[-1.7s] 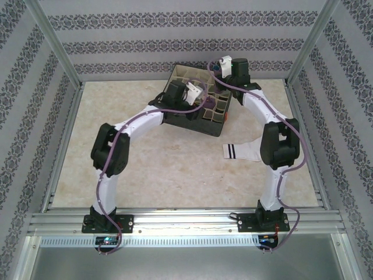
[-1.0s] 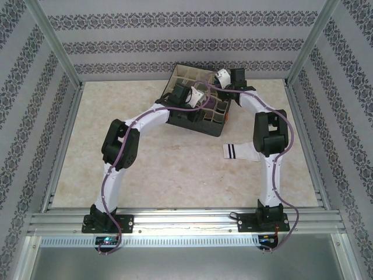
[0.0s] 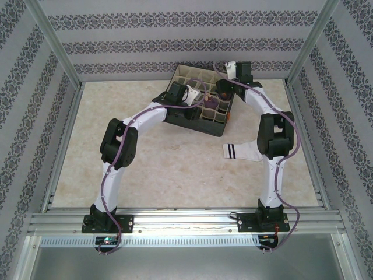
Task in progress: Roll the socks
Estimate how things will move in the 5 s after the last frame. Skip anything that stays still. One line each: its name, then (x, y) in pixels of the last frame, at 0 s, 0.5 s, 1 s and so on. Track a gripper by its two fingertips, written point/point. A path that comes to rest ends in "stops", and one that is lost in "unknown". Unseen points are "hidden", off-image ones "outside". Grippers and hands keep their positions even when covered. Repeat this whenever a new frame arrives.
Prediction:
white sock with black stripes: (252, 149) (252, 149) (252, 149) (250, 149) (235, 153) (222, 159) (214, 164) (210, 167) (207, 168) (204, 170) (202, 173)
robot's left gripper: (194, 111)/(199, 113) (193, 111)/(199, 114) (186, 118)/(192, 122) (174, 142)/(179, 147) (168, 153)/(174, 158) (165, 158)/(171, 163) (178, 169)/(180, 178) (190, 176)/(188, 188) (191, 182)/(191, 182) (187, 184)/(187, 184) (185, 188)/(185, 188)
robot's right gripper: (220, 84)/(231, 81) (223, 82)/(234, 81) (230, 100)/(241, 101) (224, 147)/(231, 148) (201, 165)/(207, 164) (199, 179)/(200, 178) (196, 182)/(196, 182) (193, 187)/(193, 187) (194, 186)/(197, 183) (211, 167)/(218, 166) (212, 170)/(218, 170)

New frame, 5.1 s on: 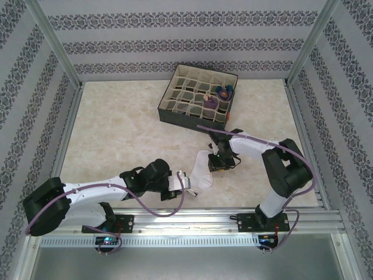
white sock with black stripes: (201, 174) (197, 171) (195, 170) (196, 170) (196, 170) (195, 169) (195, 169) (195, 168) (197, 167) stops
robot's left gripper: (185, 189)/(185, 189) (187, 188)/(187, 188) (193, 184)/(193, 184) (194, 185)/(194, 185) (193, 183)/(195, 186) (185, 182)/(186, 186) (192, 189)/(192, 194) (195, 187)/(194, 193) (198, 187)/(198, 187) (198, 185)/(198, 185) (198, 182)/(198, 182)
robot's right gripper: (212, 171)/(217, 170) (198, 153)/(202, 151) (204, 173)/(211, 171) (204, 178)/(211, 176) (205, 182)/(210, 180) (205, 182)/(210, 180) (205, 182)/(210, 181) (206, 182)/(210, 181) (207, 180)/(212, 179) (212, 176)/(217, 175) (208, 177)/(214, 177)

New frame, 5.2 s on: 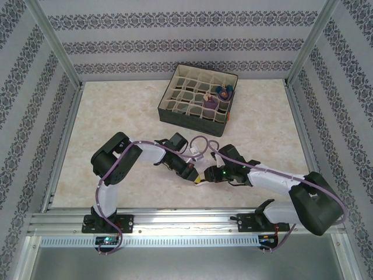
white sock with black stripes: (197, 165) (196, 164) (196, 163) (196, 162) (193, 159) (193, 158) (194, 160) (195, 164) stops
robot's left gripper: (199, 181)/(199, 181) (198, 178)/(198, 178) (197, 176)/(197, 176) (195, 177)/(195, 177) (190, 170)/(190, 170) (187, 170)/(187, 170) (185, 166)/(186, 166) (185, 163)/(186, 171) (189, 174)/(189, 185) (188, 180)/(188, 182) (192, 177)/(192, 177)
robot's right gripper: (205, 176)/(211, 175) (200, 171)/(201, 171) (208, 168)/(212, 168) (202, 170)/(203, 170) (194, 171)/(200, 171) (190, 177)/(194, 175) (193, 176)/(193, 176) (194, 180)/(194, 180) (193, 181)/(193, 181) (193, 181)/(193, 181) (195, 172)/(201, 171)

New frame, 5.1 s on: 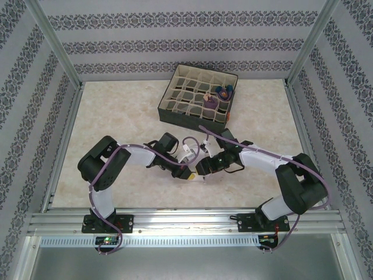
robot's left gripper: (193, 176)/(193, 177) (194, 175)/(194, 175) (184, 168)/(186, 172) (188, 170)/(188, 179) (191, 171)/(191, 178) (193, 174)/(193, 174) (195, 177)/(195, 177) (195, 174)/(195, 175) (193, 174)/(193, 174) (184, 170)/(185, 173) (187, 173)/(187, 181)

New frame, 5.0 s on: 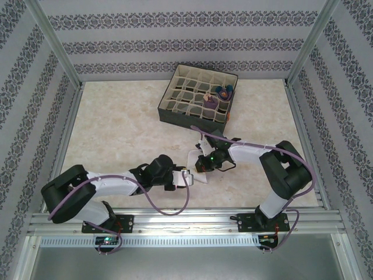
white sock with black stripes: (197, 167) (196, 167) (196, 165) (195, 162) (193, 161) (191, 160) stops
robot's left gripper: (187, 173)/(187, 181) (194, 172)/(193, 177) (192, 171)/(192, 171) (193, 168)/(194, 168) (191, 167)/(193, 169) (184, 164)/(185, 173) (190, 163)/(190, 170) (190, 163)/(190, 163) (193, 161)/(193, 162) (193, 161)/(193, 161) (185, 159)/(187, 163)
robot's right gripper: (197, 171)/(197, 171) (196, 171)/(196, 171) (202, 167)/(208, 166) (201, 165)/(208, 164) (198, 164)/(201, 164) (195, 163)/(197, 163) (195, 163)/(197, 163) (200, 164)/(208, 164) (200, 161)/(208, 159) (196, 158)/(201, 157) (193, 157)/(195, 157)

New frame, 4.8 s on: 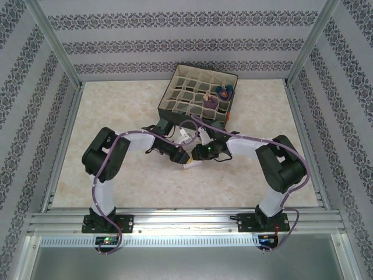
robot's left gripper: (189, 160)/(190, 162) (183, 164)/(185, 171) (187, 158)/(189, 165) (191, 159)/(192, 161) (192, 157)/(192, 157) (190, 155)/(192, 157) (182, 155)/(185, 161) (185, 153)/(189, 162) (189, 157)/(189, 157) stops
robot's right gripper: (194, 157)/(197, 157) (192, 157)/(195, 157) (192, 157)/(194, 157) (194, 157)/(202, 157) (202, 153)/(210, 153) (196, 152)/(202, 152) (194, 152)/(199, 152) (193, 152)/(198, 152) (196, 150)/(205, 152) (195, 149)/(205, 153) (193, 148)/(201, 152)

